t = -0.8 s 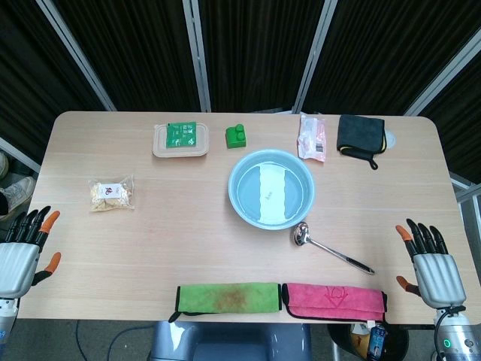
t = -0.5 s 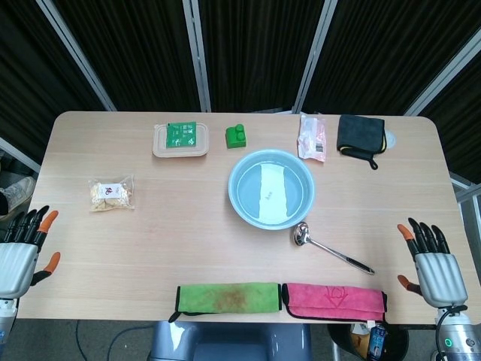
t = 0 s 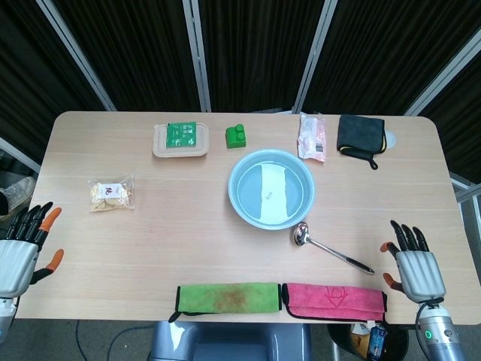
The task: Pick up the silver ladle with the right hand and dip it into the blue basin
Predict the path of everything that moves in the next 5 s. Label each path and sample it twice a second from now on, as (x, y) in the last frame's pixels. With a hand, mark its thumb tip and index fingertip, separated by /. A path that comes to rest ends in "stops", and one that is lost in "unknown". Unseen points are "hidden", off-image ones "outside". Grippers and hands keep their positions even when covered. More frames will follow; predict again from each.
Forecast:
silver ladle: (333, 251) (333, 251) (333, 251) (333, 251) (333, 251) (333, 251) (333, 251) (333, 251) (333, 251) (331, 253) (331, 262)
left robot hand: (62, 250)/(60, 208) (57, 245)/(53, 204) (56, 243)/(52, 201) stops
right robot hand: (385, 275)/(382, 250) (362, 274)/(359, 256) (345, 265)/(342, 250) (337, 261)/(335, 245) (328, 259)/(327, 244) (329, 256)/(328, 241) (335, 259)/(334, 244) (343, 266)/(340, 252) (340, 263)/(337, 251) (339, 259)/(336, 251) (339, 259)/(335, 253)

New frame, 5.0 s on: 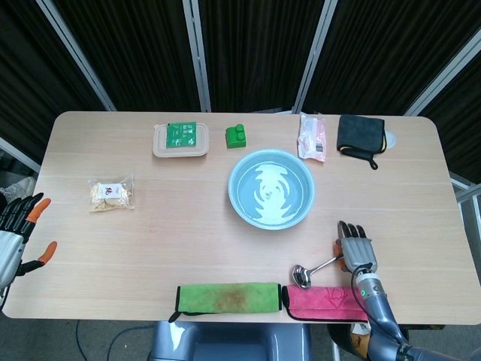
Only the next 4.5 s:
silver ladle: (331, 262) (336, 264) (342, 261) (349, 248) (345, 230) (324, 215) (306, 206) (293, 203) (289, 207) (291, 202)
left robot hand: (55, 242)/(50, 199) (57, 243)/(51, 201) (57, 245)/(52, 202) (57, 246)/(52, 203) (57, 246)/(52, 203) (53, 242)/(47, 199) (48, 237)/(39, 194) (43, 232)/(33, 188) stops
right robot hand: (339, 259)/(335, 253) (346, 263)/(343, 257) (353, 264)/(352, 258) (362, 252)/(361, 246) (359, 234)/(359, 228) (338, 217)/(337, 211) (320, 207)/(318, 201) (310, 205)/(307, 199) (304, 208)/(302, 202) (304, 204)/(302, 197)

